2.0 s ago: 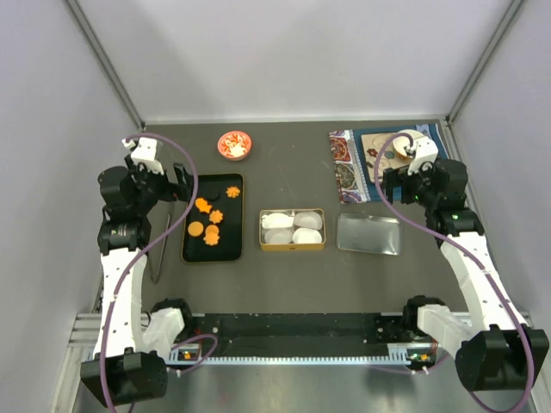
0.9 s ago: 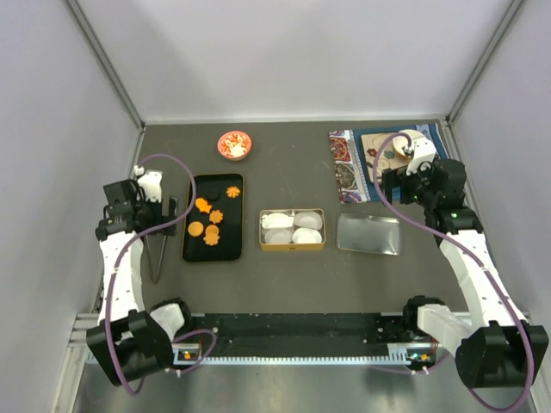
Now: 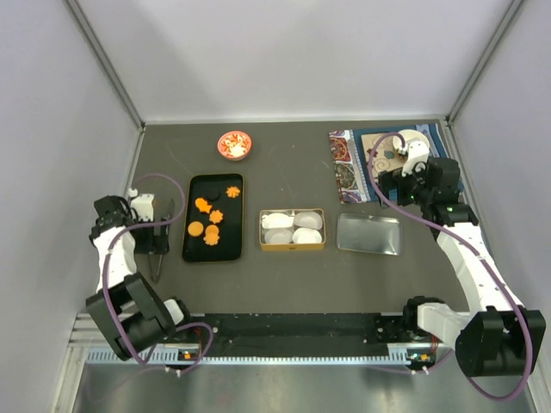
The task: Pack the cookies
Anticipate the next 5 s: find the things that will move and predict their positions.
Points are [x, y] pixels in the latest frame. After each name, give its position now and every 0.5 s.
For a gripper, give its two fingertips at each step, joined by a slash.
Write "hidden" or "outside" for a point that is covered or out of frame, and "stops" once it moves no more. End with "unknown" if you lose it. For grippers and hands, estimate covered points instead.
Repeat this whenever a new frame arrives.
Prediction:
metal tongs: [159, 239] [159, 239] [159, 239] [159, 239] [158, 238] [157, 236] [154, 230] [154, 216] [162, 209] [185, 214] [190, 228]
robot's left gripper: [139, 249]/[167, 249] [144, 253]/[171, 251] [145, 255]/[170, 252] [141, 253]/[166, 250] [143, 250]/[167, 249] [153, 249]/[165, 248] [147, 244]/[156, 244] [138, 216]/[149, 217] [160, 214]/[170, 216] [178, 216]/[189, 220] [181, 232]/[192, 237]

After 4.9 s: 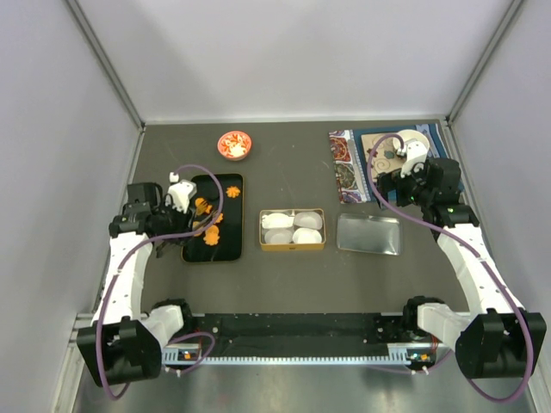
metal tongs: [189, 227] [190, 231] [190, 232] [192, 233] [192, 232] [191, 227] [202, 221] [236, 230] [239, 239] stops
orange flower cookie: [216, 216] [216, 216] [216, 216] [216, 216] [215, 215] [215, 208] [231, 202] [269, 215] [275, 231] stops
robot's left gripper: [181, 231]/[192, 236] [182, 237]/[194, 242] [182, 237]/[195, 243] [184, 237]/[196, 242] [186, 236]/[194, 240] [185, 231]/[193, 234] [197, 221]/[205, 226] [227, 231]/[233, 238] [233, 240]/[238, 247] stops

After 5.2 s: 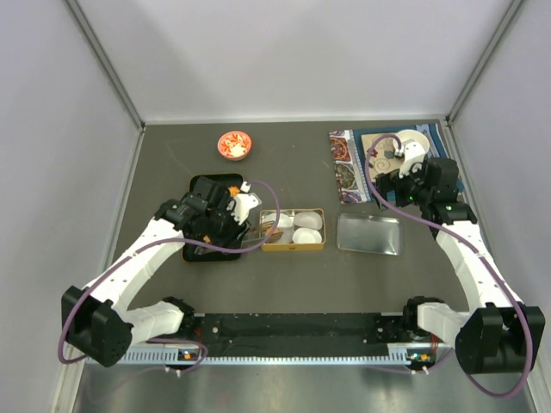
metal tongs: [240, 237] [240, 234] [224, 225] [206, 217] [194, 215] [193, 213] [193, 210] [194, 209] [194, 210] [194, 207] [202, 207]
black round cookie: hidden hidden hidden hidden [213, 194] [213, 194] [213, 194] [213, 194] [213, 194] [214, 192] [229, 189]
robot's left gripper: [233, 239]/[240, 248] [232, 238]/[240, 248] [222, 225]/[231, 234] [191, 218]/[202, 225] [184, 218]/[195, 223] [182, 218]/[194, 223] [181, 214]/[193, 219] [182, 210]/[194, 214] [183, 212]/[192, 215] [183, 212]/[191, 215] [191, 209]/[198, 214]

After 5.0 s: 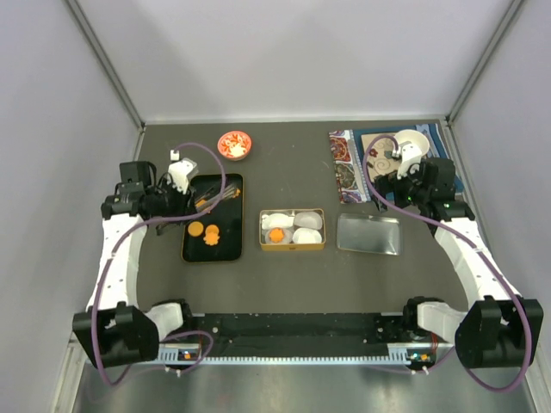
metal tongs: [201, 206] [235, 219] [257, 227] [272, 231] [273, 230] [273, 230] [273, 230] [273, 230] [253, 222] [219, 211] [187, 205]
black round cookie: [227, 189] [270, 206] [293, 221] [307, 231] [307, 231] [307, 232] [307, 233] [307, 238] stops
robot's left gripper: [191, 209]/[198, 214] [229, 222]/[234, 229] [256, 228]/[259, 235] [265, 229]/[268, 237] [265, 229]/[268, 236] [265, 229]/[268, 236] [265, 228]/[269, 238] [265, 227]/[270, 239] [257, 218]/[263, 230] [209, 199]/[219, 206] [182, 209]/[193, 214]

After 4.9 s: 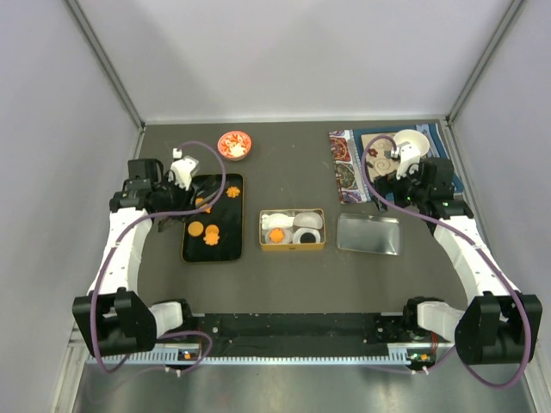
metal tongs: [192, 202] [170, 216] [173, 223] [173, 224] [170, 219] [173, 219] [179, 219] [181, 221] stops
orange fish cookie: [203, 206] [203, 206] [203, 206] [203, 206] [203, 206] [205, 206] [209, 206] [212, 208] [213, 208] [214, 210] [215, 212]
robot's left gripper: [185, 206]/[196, 212] [164, 218]/[175, 224] [162, 228]/[173, 234] [160, 228]/[171, 234] [159, 222]/[170, 228] [162, 223]/[172, 229] [167, 222]/[176, 229] [168, 224]/[177, 232] [168, 223]/[176, 231] [170, 221]/[177, 229] [172, 226]/[177, 232]

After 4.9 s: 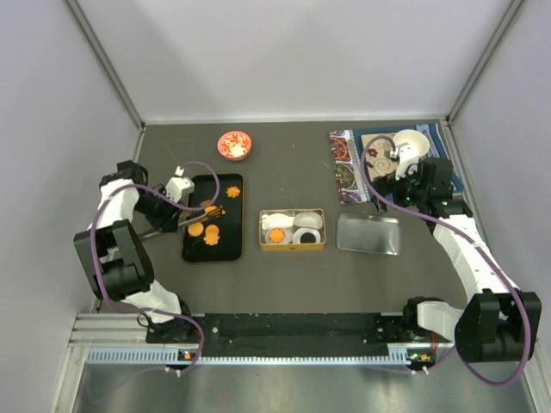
metal tongs: [184, 219] [184, 225] [191, 222] [199, 209] [230, 206] [251, 206] [266, 207] [270, 213] [272, 214] [273, 215] [273, 219]
orange fish cookie: [215, 211] [216, 217] [224, 218] [235, 200] [269, 199] [292, 202] [303, 205] [307, 211] [308, 212] stops
robot's left gripper: [172, 224]/[177, 231] [173, 228]/[178, 234] [181, 225]/[186, 230] [188, 212]/[194, 218] [220, 208]/[224, 215] [244, 206]/[248, 213] [258, 207]/[262, 214] [263, 213]/[266, 219] [264, 213]/[268, 220] [265, 215]/[268, 221] [264, 219]/[267, 226]

